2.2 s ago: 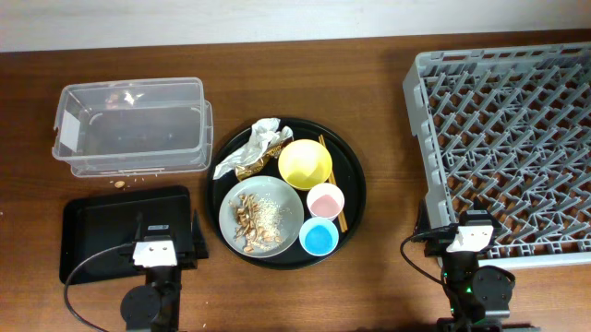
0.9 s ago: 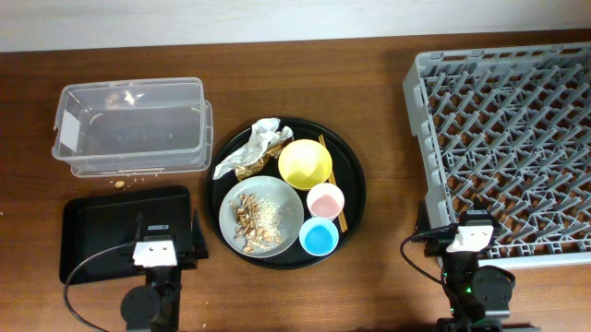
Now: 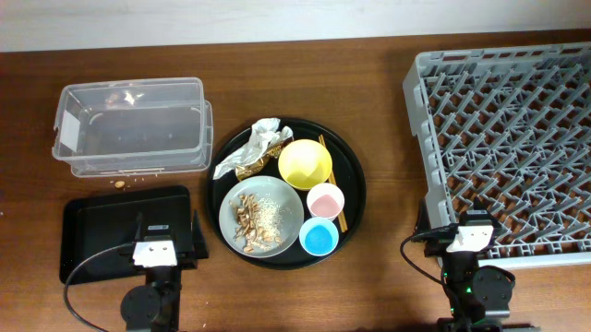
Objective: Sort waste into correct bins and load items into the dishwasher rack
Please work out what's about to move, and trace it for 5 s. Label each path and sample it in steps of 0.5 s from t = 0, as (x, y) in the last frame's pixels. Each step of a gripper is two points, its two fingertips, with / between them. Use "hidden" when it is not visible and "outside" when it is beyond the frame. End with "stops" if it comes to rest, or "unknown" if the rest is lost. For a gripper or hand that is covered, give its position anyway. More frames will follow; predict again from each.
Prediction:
large white napkin: (246, 152) (246, 152) (246, 152) (246, 152) (246, 152) (246, 152) (246, 152) (246, 151) (248, 148) (253, 143) (169, 120)
robot's left gripper: (141, 215)/(193, 211) (211, 208)/(250, 241) (217, 199)/(253, 228) (215, 146)/(261, 155) (239, 122)/(281, 135) (245, 134)/(273, 141) (250, 140)/(273, 144) (259, 145)/(265, 146) (261, 137)/(261, 137) (248, 104)/(248, 104) (134, 79)/(134, 79)

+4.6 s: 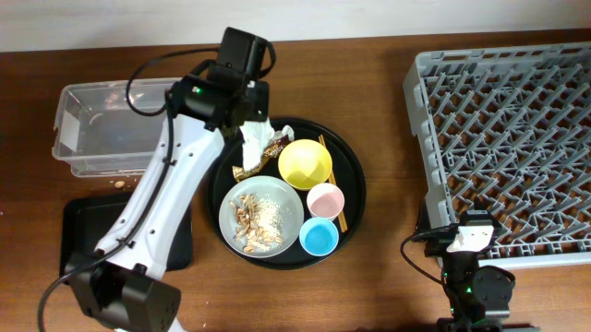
large white napkin: (254, 140) (148, 115) (153, 122) (158, 129) (161, 133) stops
small crumpled white tissue: (272, 136) (272, 136) (272, 136) (272, 136) (272, 136) (272, 136) (272, 136) (268, 133) (249, 114) (230, 95) (152, 106)
robot's left gripper: (241, 95)/(241, 95) (117, 88)/(117, 88) (112, 100)/(112, 100) (114, 113)/(126, 85) (236, 81)/(275, 82) (251, 110)/(289, 115) (249, 127)/(277, 119) (256, 133)/(274, 126) (264, 130)/(264, 130) (210, 77)/(210, 77) (123, 95)/(132, 86)

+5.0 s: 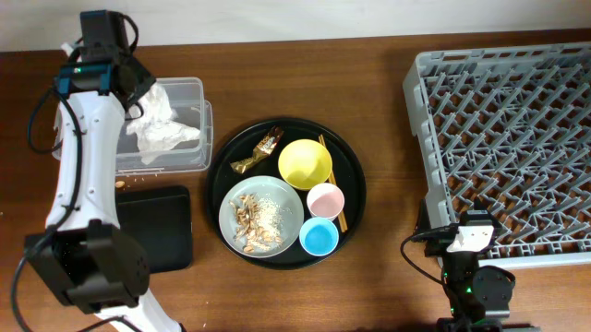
small crumpled white tissue: (152, 106) (163, 132) stops
gold snack wrapper: (258, 151) (258, 151) (258, 151) (258, 151) (258, 152) (250, 152) (210, 148) (171, 144) (144, 144) stops
robot's left gripper: (123, 95)/(132, 86) (160, 109)/(192, 95) (250, 135)/(280, 148) (233, 142)/(260, 150) (240, 152)/(266, 160) (245, 156)/(264, 162) (254, 134)/(254, 134) (162, 125)/(163, 124) (142, 135)/(151, 111) (108, 122)/(124, 95) (107, 174)/(126, 147)

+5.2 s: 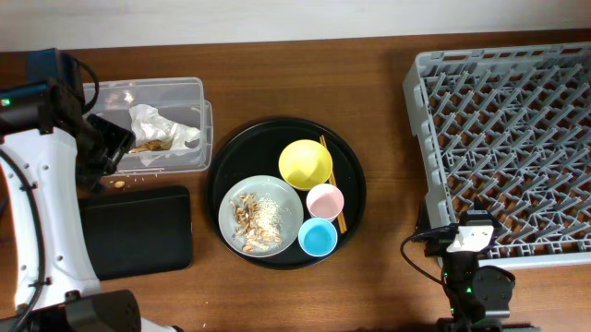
robot's left gripper: (105, 187)/(125, 153) (85, 208)/(110, 160) stops
robot's right gripper: (423, 200)/(473, 198) (423, 200)/(473, 198) (381, 223)/(422, 198) (356, 300)/(367, 244) (382, 256)/(404, 209) (402, 239)/(409, 205) (416, 197)/(434, 177) (405, 142)/(440, 139) (384, 154)/(433, 153) (355, 176)/(401, 174) (344, 181)/(388, 181)

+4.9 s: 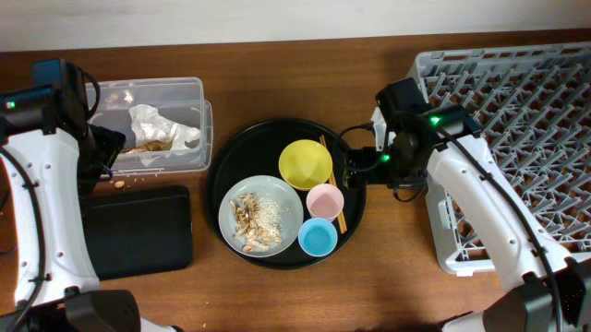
robot's right gripper: (344, 181)/(388, 182) (344, 180)/(387, 180) (343, 179)/(387, 179) (327, 172)/(369, 171) (279, 149)/(319, 146) (271, 162)/(307, 158) (268, 162)/(298, 160) (259, 163)/(297, 160) (238, 150)/(280, 149) (250, 165)/(291, 167) (268, 170)/(309, 170)

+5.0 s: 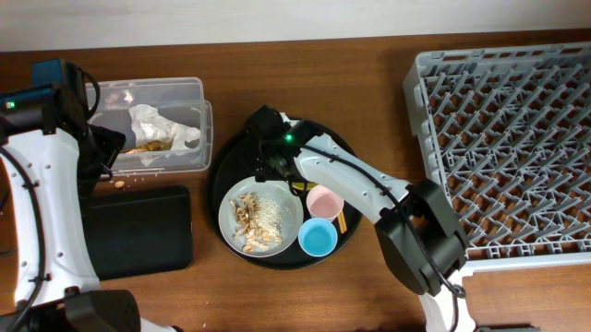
yellow bowl: (305, 164) (305, 164) (305, 164) (305, 164) (305, 164) (305, 164) (306, 159) (392, 119) (517, 89) (519, 84) (501, 90)
robot's right gripper: (268, 170)/(309, 170) (270, 173)/(312, 173) (271, 173)/(312, 173) (266, 161)/(299, 165) (274, 163)/(293, 165) (277, 164)/(285, 165) (279, 155)/(280, 155) (383, 70)/(384, 70) (513, 68)/(513, 68) (533, 75)/(533, 75) (513, 83)/(512, 83)

